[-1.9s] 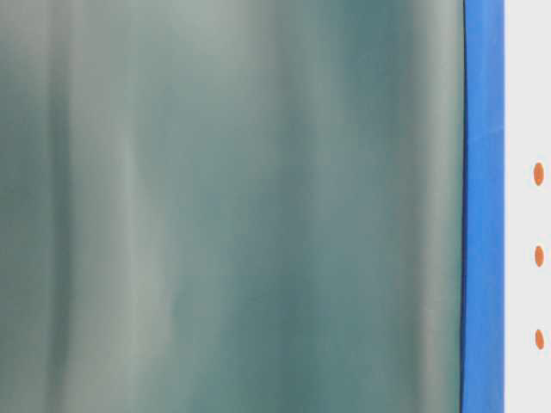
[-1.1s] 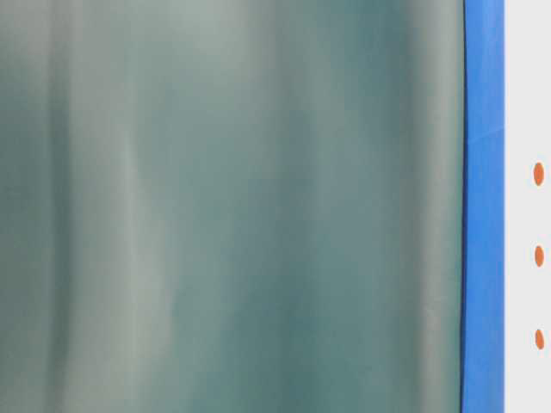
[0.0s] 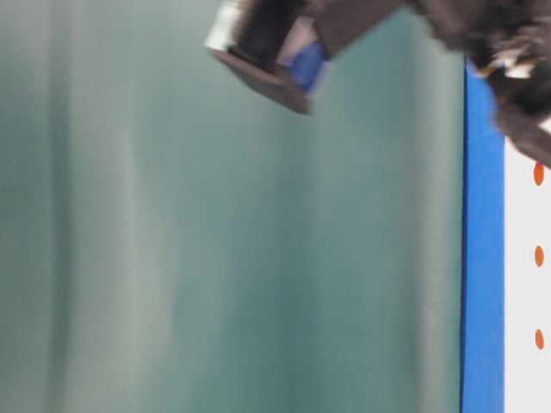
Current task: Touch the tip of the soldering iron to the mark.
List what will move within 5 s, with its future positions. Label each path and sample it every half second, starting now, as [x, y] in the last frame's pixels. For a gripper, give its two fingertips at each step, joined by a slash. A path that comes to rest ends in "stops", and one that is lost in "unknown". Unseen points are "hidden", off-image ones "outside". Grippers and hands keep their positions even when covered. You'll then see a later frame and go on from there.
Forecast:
red-handled soldering iron: hidden hidden hidden hidden [398, 196] [398, 202] [376, 197] [379, 184] [408, 163] [408, 163] [429, 170]
black robot gripper: outside outside outside outside [440, 135]/[431, 153] [428, 164]/[419, 176] [398, 169]/[391, 178] [395, 159]/[389, 169] [422, 135]/[416, 146] [422, 135]/[416, 146] [443, 141]/[436, 153]

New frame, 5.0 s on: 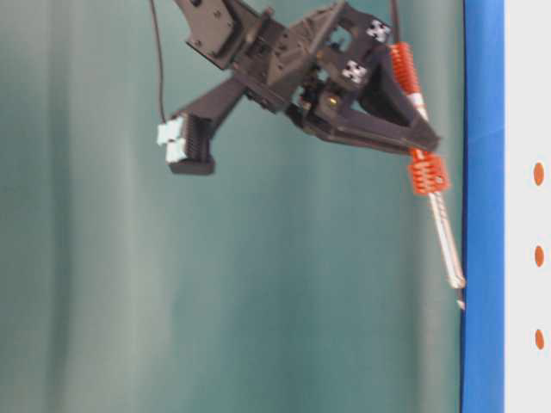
red-handled soldering iron: [426, 169] [482, 192] [494, 197] [500, 199] [503, 200] [505, 200] [444, 201] [383, 202] [377, 166] [381, 117] [381, 102]
black robot gripper: [440, 139]/[433, 151] [497, 165]/[490, 178] [508, 171]/[500, 184] [514, 170]/[506, 184] [517, 170]/[510, 185] [521, 169]/[513, 185] [459, 169]/[452, 183] [398, 170]/[391, 182] [391, 134]/[384, 146] [396, 85]/[389, 98] [396, 67]/[389, 82]

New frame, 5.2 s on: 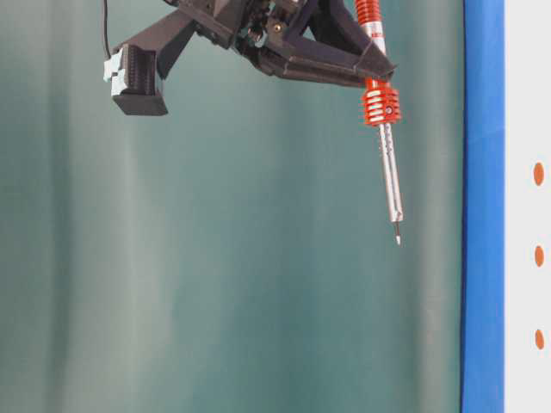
red-handled soldering iron: [381, 102] [419, 107] [499, 114] [504, 113] [509, 112] [514, 112] [465, 115] [374, 121] [349, 105] [353, 59] [353, 36]
black robot gripper: [396, 67]/[389, 82] [433, 75]/[426, 89] [513, 81]/[506, 96] [519, 80]/[512, 95] [524, 79]/[517, 94] [529, 77]/[522, 93] [481, 82]/[474, 97] [389, 89]/[383, 103] [365, 73]/[358, 87] [368, 27]/[361, 41] [368, 4]/[362, 17]

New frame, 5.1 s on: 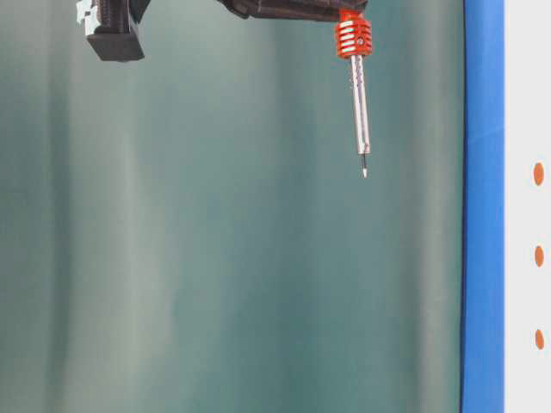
red-handled soldering iron: [353, 33] [373, 28] [433, 26] [494, 32] [514, 33] [514, 32] [510, 32] [503, 34] [362, 50] [335, 29] [355, 4]
black robot gripper: [368, 1]/[362, 13] [387, 1]/[380, 9] [446, 0]/[439, 6] [508, 0]/[502, 12] [530, 0]/[523, 13] [530, 0]/[523, 11] [526, 0]/[519, 11] [518, 0]/[511, 13] [381, 19]/[374, 31] [356, 11]/[347, 17] [362, 0]/[353, 0]

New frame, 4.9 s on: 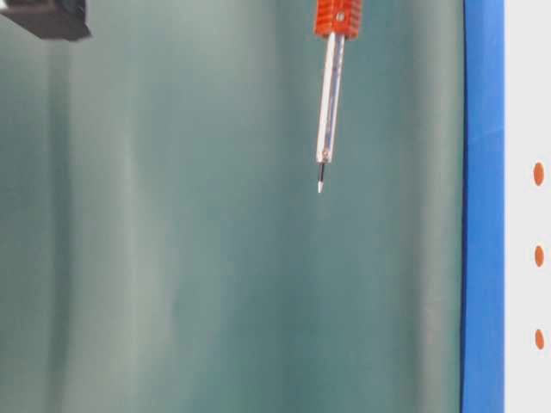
red-handled soldering iron: [339, 5] [413, 0] [444, 90] hidden hidden hidden hidden hidden hidden hidden hidden
black robot gripper: [362, 0]/[353, 0] outside [480, 34]/[465, 52] outside outside outside outside outside outside [530, 266]/[529, 273] [437, 230]/[432, 238]

